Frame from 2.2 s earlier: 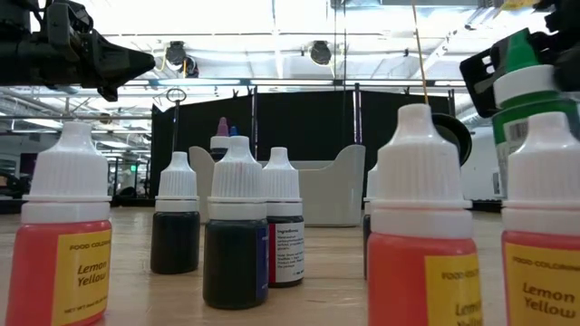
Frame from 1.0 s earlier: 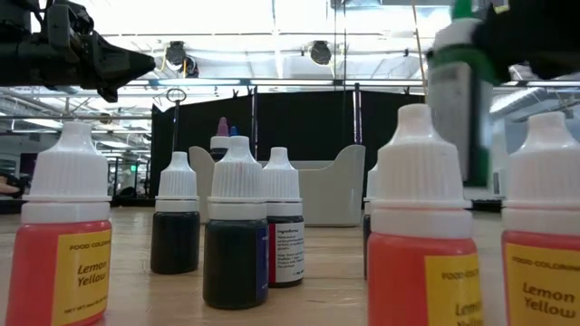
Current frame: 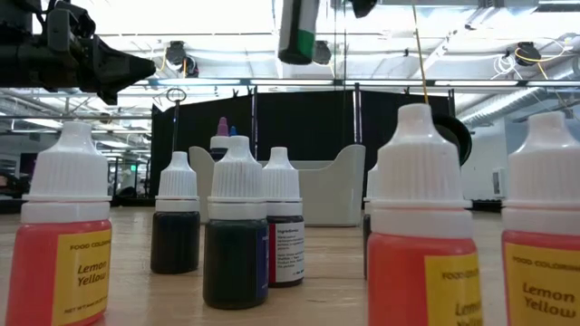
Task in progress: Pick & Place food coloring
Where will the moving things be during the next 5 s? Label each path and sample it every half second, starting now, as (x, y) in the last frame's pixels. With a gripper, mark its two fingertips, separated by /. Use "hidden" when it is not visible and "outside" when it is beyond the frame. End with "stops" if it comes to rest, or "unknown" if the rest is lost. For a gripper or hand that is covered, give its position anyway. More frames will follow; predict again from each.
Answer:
large green food coloring bottle: (301, 9) (247, 14) (255, 43) (262, 71) (268, 96) (272, 110) (269, 133) (266, 144) (263, 140) (262, 144) (257, 161)
robot's right gripper: outside outside (230, 57)/(236, 64) (245, 42)/(251, 48) (262, 72)/(269, 77) (265, 84)/(271, 89) (261, 106)/(268, 111) (254, 118)/(261, 122) (254, 117)/(262, 122) (254, 117)/(262, 122) (245, 135)/(253, 139)

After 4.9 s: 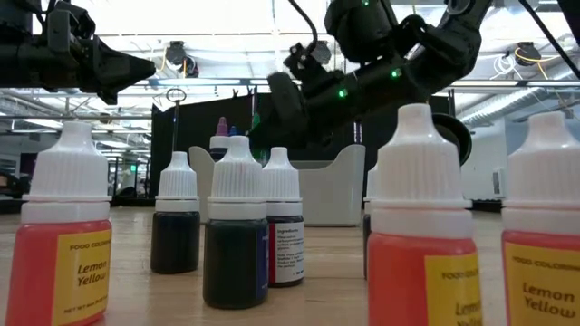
large green food coloring bottle: (257, 159) (257, 168) stops
robot's right gripper: (246, 138)/(254, 142) (248, 143)/(256, 145) (247, 142)/(257, 146) (248, 142)/(256, 145) (246, 135)/(253, 138) (247, 142)/(255, 144) (242, 139)/(254, 143) (252, 67)/(264, 75) outside (478, 18)/(470, 25) (477, 75)/(476, 75)

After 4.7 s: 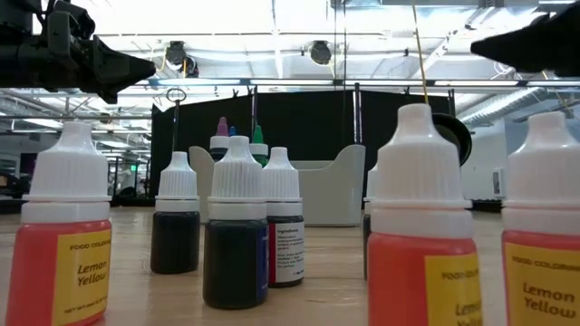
robot's left gripper: (158, 69)/(156, 66) (158, 80)/(157, 78) stops
robot's right gripper: (477, 49)/(474, 51) (472, 77)/(472, 77) (483, 37)/(483, 37) outside outside outside outside outside outside outside outside/(578, 41)

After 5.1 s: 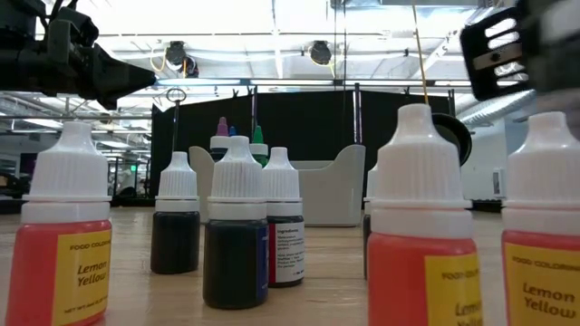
large black food coloring bottle: (556, 100) (427, 52) (298, 4) (271, 59) (260, 99) (256, 127) (255, 146) (255, 159) (256, 164) (256, 169) (256, 171)
robot's right gripper: outside/(520, 42) outside outside (250, 41)/(256, 49) (238, 83)/(247, 87) (244, 99)/(252, 103) (241, 122)/(250, 124) (242, 129)/(251, 131) (241, 142)/(250, 143) (236, 139)/(247, 141) (235, 103)/(251, 108)

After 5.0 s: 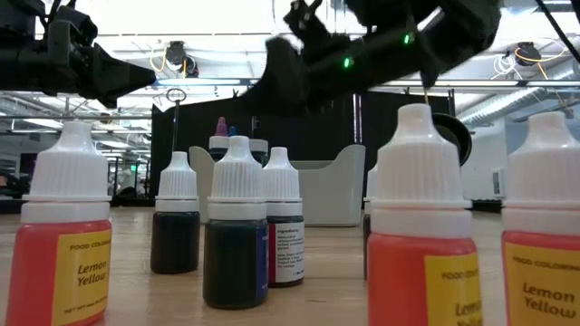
robot's left gripper: (158, 77)/(157, 75) (158, 78)/(157, 76) (158, 78)/(157, 76) (158, 80)/(157, 78) (158, 88)/(157, 86) (137, 59)/(131, 54) (129, 39)/(122, 32) (17, 26)/outside (40, 82)/outside (53, 118)/outside (52, 176)/outside
robot's right gripper: (235, 103)/(251, 108) outside (425, 29)/(425, 29) (447, 37)/(447, 37) (444, 55)/(444, 55) (445, 65)/(445, 65) stops

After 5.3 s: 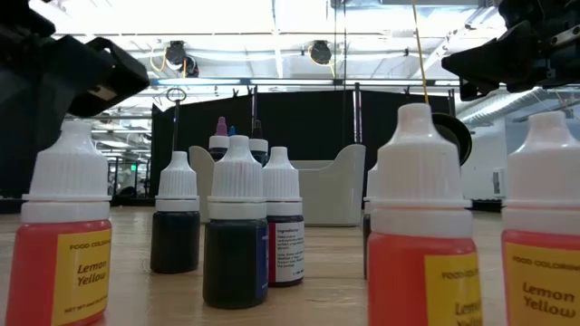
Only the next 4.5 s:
small red food coloring bottle: hidden hidden hidden hidden hidden (314, 102) (316, 156) hidden hidden hidden
robot's left gripper: (27, 203)/outside (62, 206)/outside (19, 208)/outside (67, 76)/(25, 56) outside (325, 109)/(324, 109) (327, 149)/(328, 150) (341, 169)/(342, 170) (348, 169)/(350, 170) (350, 181)/(352, 182)

